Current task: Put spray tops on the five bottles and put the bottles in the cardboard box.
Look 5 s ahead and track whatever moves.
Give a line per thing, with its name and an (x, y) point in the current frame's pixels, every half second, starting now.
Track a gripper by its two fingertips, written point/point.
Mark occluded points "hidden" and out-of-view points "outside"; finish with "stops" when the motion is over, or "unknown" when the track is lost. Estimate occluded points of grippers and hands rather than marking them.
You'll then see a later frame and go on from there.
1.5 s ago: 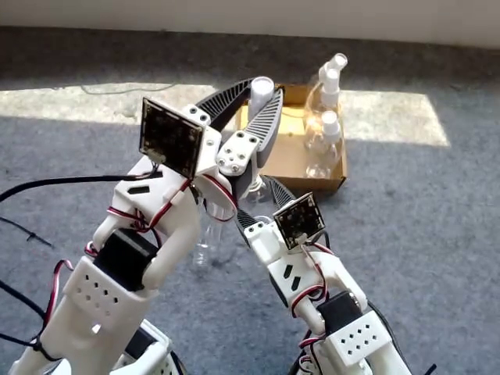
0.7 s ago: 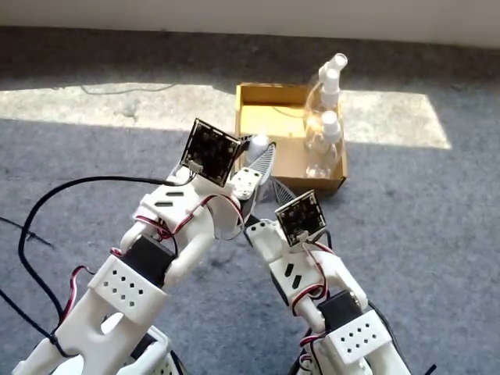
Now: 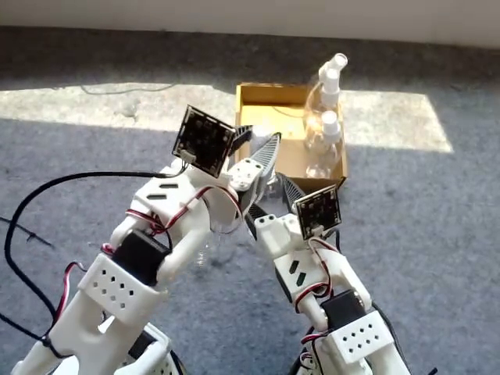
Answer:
white spray top with tube: (262, 150) (263, 154) (263, 159) (264, 162) (268, 143) (276, 103) (269, 115) (282, 152) (280, 99) (271, 70) (261, 73)
clear plastic bottle: (269, 202) (269, 202) (269, 202) (269, 202) (271, 185) (276, 151) (271, 160) (272, 178) (271, 127) (266, 102) (260, 106)
left gripper: (253, 127)/(280, 133) (253, 127)/(278, 132) (252, 128)/(276, 131) (252, 129)/(276, 132) (244, 146)/(267, 151) (221, 178)/(242, 188) (223, 181)/(249, 204) (228, 180)/(256, 208) (209, 184)/(233, 201) (188, 181)/(211, 189) (169, 172)/(193, 176)
right gripper: (245, 198)/(278, 173) (243, 198)/(277, 173) (241, 197)/(276, 174) (240, 196)/(276, 175) (244, 176)/(279, 157) (250, 134)/(285, 121) (244, 146)/(281, 133) (249, 164)/(290, 153) (252, 114)/(289, 106) (249, 89)/(283, 83) (244, 92)/(277, 86)

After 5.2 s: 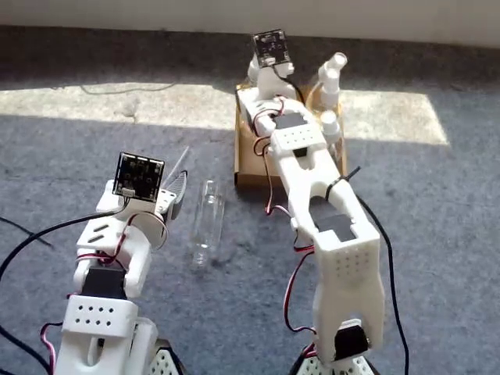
white spray top with tube: (257, 74) (262, 68) (264, 69) (264, 69) (269, 73) hidden hidden hidden hidden hidden hidden
right gripper: (242, 94)/(275, 87) (246, 88)/(279, 84) (247, 88)/(280, 84) (247, 88)/(280, 84) (247, 95)/(281, 90) (247, 95)/(281, 90) (247, 97)/(282, 91) (247, 101)/(285, 94) (247, 100)/(292, 90) (246, 98)/(306, 80) (246, 95)/(305, 77)

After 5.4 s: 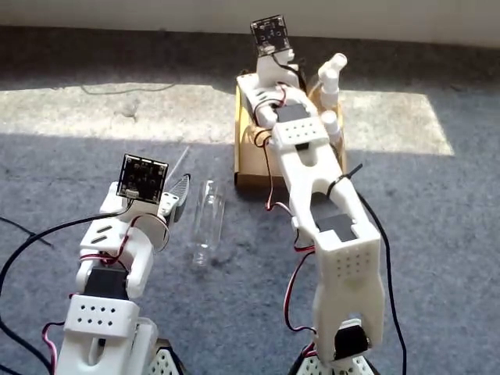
clear plastic bottle: (207, 223) (207, 223) (207, 223) (207, 223) (207, 223) (207, 223) (206, 223) (218, 228) (241, 247) (261, 264) (268, 265)
left gripper: (165, 171)/(189, 175) (165, 171)/(189, 175) (119, 167)/(144, 166) (32, 194)/(55, 181) (8, 206)/(29, 185) stops
right gripper: (245, 84)/(302, 64) (250, 55)/(312, 33) (237, 98)/(298, 74) (204, 169)/(286, 146) (194, 222)/(267, 173) (193, 209)/(271, 178) (192, 202)/(250, 176) (204, 208)/(247, 191) (233, 227)/(265, 225) (272, 244)/(300, 253) (310, 252)/(344, 250)

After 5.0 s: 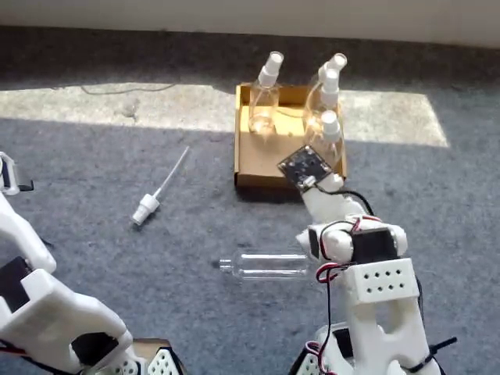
clear plastic bottle: (268, 265) hidden hidden hidden hidden hidden hidden (367, 281) stops
left gripper: (10, 206)/(33, 185) (11, 208)/(34, 187) (12, 209)/(35, 187) (12, 209)/(35, 187) (12, 209)/(36, 188) (16, 210)/(40, 188) (19, 210)/(44, 189) (34, 205)/(64, 189) (90, 196)/(136, 196) (134, 215)/(182, 222) (134, 215)/(183, 221)
right gripper: (310, 252)/(344, 250) (254, 288)/(273, 250) (256, 285)/(270, 248) (262, 288)/(271, 251) (275, 293)/(283, 261) (304, 283)/(321, 262) (333, 272)/(359, 264) (363, 254)/(398, 258) (388, 227)/(424, 233) (388, 223)/(426, 231) (386, 203)/(430, 214)

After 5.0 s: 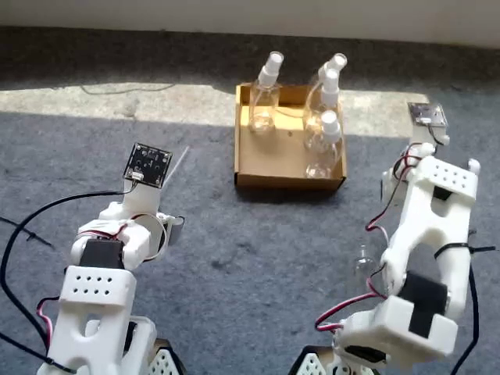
clear plastic bottle: (365, 280) (365, 280) hidden hidden hidden hidden (414, 238) (411, 226) (409, 223) (408, 227) (408, 230)
right gripper: (386, 203)/(430, 214) (346, 256)/(432, 273) (352, 273)/(441, 298) (348, 289)/(430, 314) (358, 289)/(434, 314) (383, 229)/(439, 248) (388, 218)/(437, 233) (385, 206)/(437, 220) (384, 204)/(434, 216) (386, 212)/(429, 220) (387, 218)/(426, 223)

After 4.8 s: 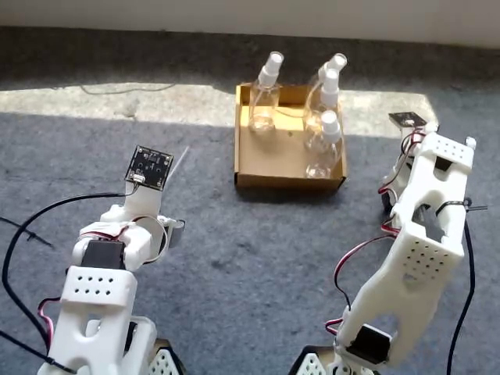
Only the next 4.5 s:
clear plastic bottle: (408, 230) (408, 230) hidden hidden (387, 262) (387, 263) (387, 264) (387, 265) stops
white spray top with tube: (154, 198) (154, 198) (154, 198) (153, 197) (152, 194) (155, 209) (157, 226) stops
left gripper: (134, 217)/(184, 224) (127, 217)/(173, 222) (110, 211)/(157, 211) (108, 205)/(150, 206) (129, 201)/(154, 208) (137, 211)/(148, 225) (136, 221)/(141, 238) (133, 219)/(144, 233) (128, 222)/(149, 227) (125, 225)/(154, 222)
right gripper: (387, 217)/(426, 222) (386, 219)/(427, 223) (382, 194)/(455, 203) (374, 193)/(466, 209) (360, 225)/(451, 254) (354, 239)/(446, 275) (355, 241)/(448, 277) (354, 242)/(447, 278) (353, 244)/(447, 280) (352, 246)/(446, 281)

